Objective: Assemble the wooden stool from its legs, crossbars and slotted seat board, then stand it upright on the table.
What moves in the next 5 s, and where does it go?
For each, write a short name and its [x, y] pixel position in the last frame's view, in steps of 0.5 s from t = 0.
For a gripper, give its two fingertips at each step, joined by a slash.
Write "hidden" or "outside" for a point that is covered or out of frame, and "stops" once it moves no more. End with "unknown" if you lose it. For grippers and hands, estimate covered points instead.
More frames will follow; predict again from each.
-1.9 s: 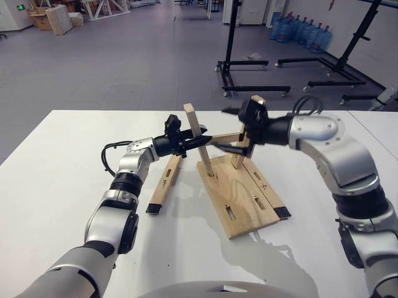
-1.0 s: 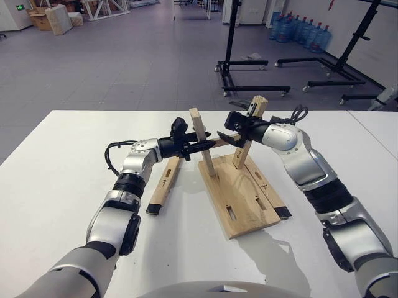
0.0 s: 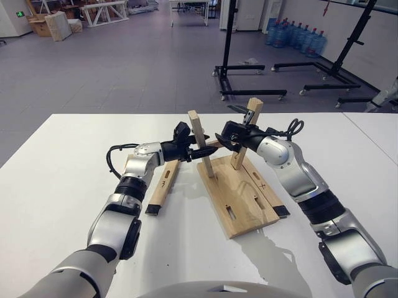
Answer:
short wooden crossbar: [130, 169] [130, 169] [129, 169] [128, 169] [126, 167] [124, 164] [108, 120] [156, 24] [211, 46] [214, 54] [216, 56]
left gripper: [210, 137]/[218, 148] [157, 137]/[169, 145] [141, 150]/[155, 155] [125, 164]/[140, 165] [116, 171]/[130, 170] [116, 169]/[127, 168] [102, 129]/[113, 127] [150, 33]/[159, 31] [198, 63]/[206, 63] [199, 64]/[212, 71] [202, 71]/[213, 75]
right gripper: [215, 133]/[227, 106] [201, 99]/[221, 70] [231, 79]/[258, 58] [261, 58]/[295, 46] [278, 49]/[316, 41] [276, 57]/[312, 49] [292, 68]/[326, 59] [261, 33]/[267, 17] [221, 35]/[225, 11] [219, 45]/[217, 17] [221, 46]/[217, 20]

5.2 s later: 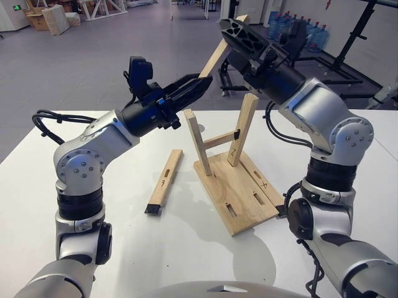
short wooden crossbar: [216, 56] [211, 70] [210, 72] [211, 72] [255, 108] [302, 146] [279, 155] [274, 159] [275, 157] [273, 160] [268, 160]
left gripper: [203, 74]/[213, 77] [198, 78]/[210, 86] [196, 79]/[208, 88] [197, 78]/[209, 86] [142, 71]/[155, 73] [82, 65]/[98, 60] [99, 89]/[113, 85] [107, 95]/[121, 92] [111, 98]/[125, 95] [116, 100]/[130, 99] [119, 100]/[134, 100]
right gripper: [223, 45]/[218, 21] [216, 55]/[206, 28] [218, 52]/[211, 33] [219, 53]/[215, 44] [259, 89]/[258, 85] [301, 127]/[305, 129] [278, 139]/[282, 139] [273, 143]/[278, 143] [274, 142]/[279, 142] [271, 145]/[277, 145] [264, 147]/[270, 145]

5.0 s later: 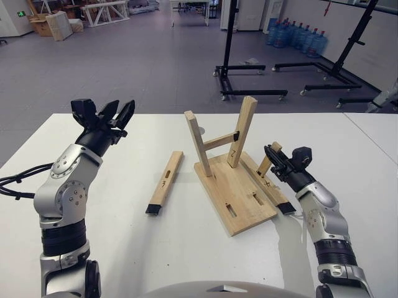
short wooden crossbar: [268, 160] [269, 159] [267, 160] [267, 160] [268, 162] [267, 162] [266, 161] [268, 161] [331, 104] [317, 70] [276, 89]
wooden leg marked 4: [267, 183] [267, 183] [267, 183] [267, 183] [268, 183] [268, 183] [267, 183] [267, 182] [300, 123] [261, 93] [219, 104]
left gripper: [119, 100]/[134, 100] [120, 101]/[136, 101] [120, 101]/[136, 101] [122, 102]/[137, 102] [122, 104]/[137, 105] [115, 116]/[132, 115] [106, 130]/[126, 128] [108, 130]/[129, 128] [123, 112]/[136, 111] [160, 92]/[167, 96] [192, 82]/[197, 85]
right gripper: [264, 147]/[270, 145] [263, 147]/[271, 146] [277, 93]/[288, 91] [273, 107]/[287, 108] [302, 82]/[313, 80] [301, 108]/[313, 102] [270, 177]/[285, 172] [267, 193]/[281, 187] [309, 151]/[323, 146] [283, 136]/[295, 130] [234, 152]/[245, 143]

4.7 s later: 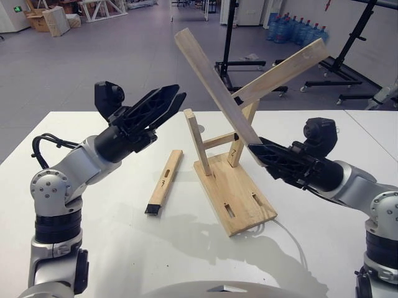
slotted wooden seat board: [233, 192] [233, 192] [233, 192] [233, 192] [233, 192] [233, 192] [233, 192] [231, 191] [223, 186] stops
wooden leg: [198, 142] [198, 142] [198, 142] [198, 142] [198, 142] [198, 142] [198, 142] [197, 141] [193, 135] stops
short wooden crossbar: [280, 73] [272, 100] [264, 110] [256, 122] [252, 123] [247, 125] [231, 125] [226, 120] [222, 129] [218, 130] [226, 142]
wooden leg marked 4: [221, 99] [217, 107] [209, 121] [203, 135] [200, 138] [198, 141] [194, 138] [193, 132] [189, 140] [184, 138] [192, 147]
left gripper: [178, 86]/[186, 93] [200, 80]/[205, 80] [208, 102]/[219, 104] [204, 97]/[212, 97] [202, 99]/[211, 99] [201, 101]/[209, 101] [198, 108]/[207, 109] [198, 107]/[208, 109] [196, 114]/[206, 118] [192, 113]/[202, 120] [202, 124]/[211, 132]
right gripper: [248, 146]/[259, 137] [225, 156]/[235, 147] [220, 169]/[230, 156] [216, 180]/[225, 166] [214, 182]/[221, 167] [212, 185]/[217, 168] [256, 170]/[269, 158] [269, 195]/[281, 173] [256, 217]/[262, 192] [272, 203]/[281, 181] [258, 205]/[268, 184]

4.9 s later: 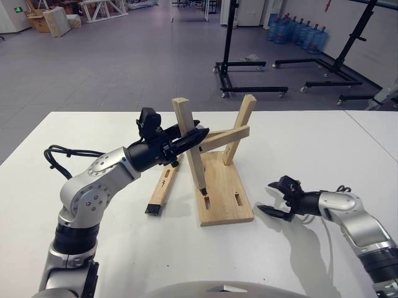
short wooden crossbar: [225, 139] [233, 151] [237, 160] [237, 165] [239, 174] [241, 181] [244, 184] stops
wooden leg marked 4: [190, 145] [198, 155] [203, 163] [204, 167] [206, 173] [209, 178] [211, 183] [211, 186] stops
left gripper: [200, 122]/[210, 129] [210, 134]/[218, 143] [215, 142]/[223, 152] [217, 147]/[224, 159] [219, 157]/[225, 173] [222, 167]/[228, 184] [219, 178]/[226, 201] [182, 178]/[192, 203] [155, 175]/[174, 186] [151, 185]/[173, 192] [152, 189]/[166, 193]
right gripper: [257, 206]/[267, 185] [261, 202]/[272, 182] [263, 199]/[274, 179] [262, 199]/[272, 179] [260, 199]/[270, 179] [255, 202]/[265, 181] [253, 204]/[264, 183] [255, 205]/[266, 185] [255, 203]/[268, 185] [253, 202]/[265, 184] [252, 202]/[264, 184]

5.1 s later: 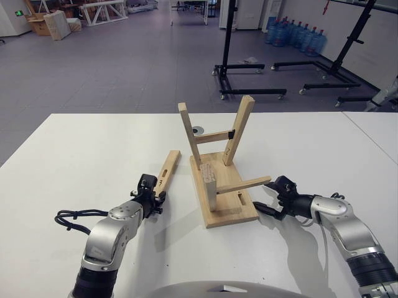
slotted wooden seat board: [222, 188] [222, 188] [222, 188] [222, 188] [222, 188] [222, 188] [222, 188] [223, 188] [223, 188] [217, 188] [211, 189]
short wooden crossbar: [244, 185] [244, 185] [246, 186] [246, 186] [246, 186] [246, 186] [246, 186] [246, 186] [246, 186] [232, 187] [219, 189]
wooden leg marked 4: [210, 187] [210, 187] [211, 187] [211, 187] [211, 187] [211, 187] [211, 187] [211, 187] [211, 187] [196, 185] [182, 183]
wooden leg marked 3: [162, 181] [119, 9] [213, 53] [232, 62] [240, 64] [245, 68] [255, 75] [288, 85] [297, 151] [289, 168] [282, 168]
left gripper: [152, 190]/[165, 192] [108, 40]/[126, 41] [183, 92]/[197, 99] [195, 102]/[209, 111] [199, 106]/[213, 115] [202, 108]/[216, 118] [207, 104]/[219, 116] [155, 66]/[171, 73] [134, 88]/[151, 94] [137, 102]/[154, 108] [141, 108]/[158, 114]
right gripper: [252, 202]/[264, 184] [307, 101]/[323, 97] [247, 42]/[258, 28] [236, 26]/[246, 39] [230, 29]/[232, 43] [233, 38]/[230, 46] [244, 50]/[248, 53] [274, 70]/[281, 67] [281, 142]/[284, 133] [275, 160]/[276, 150] [268, 162]/[269, 150]

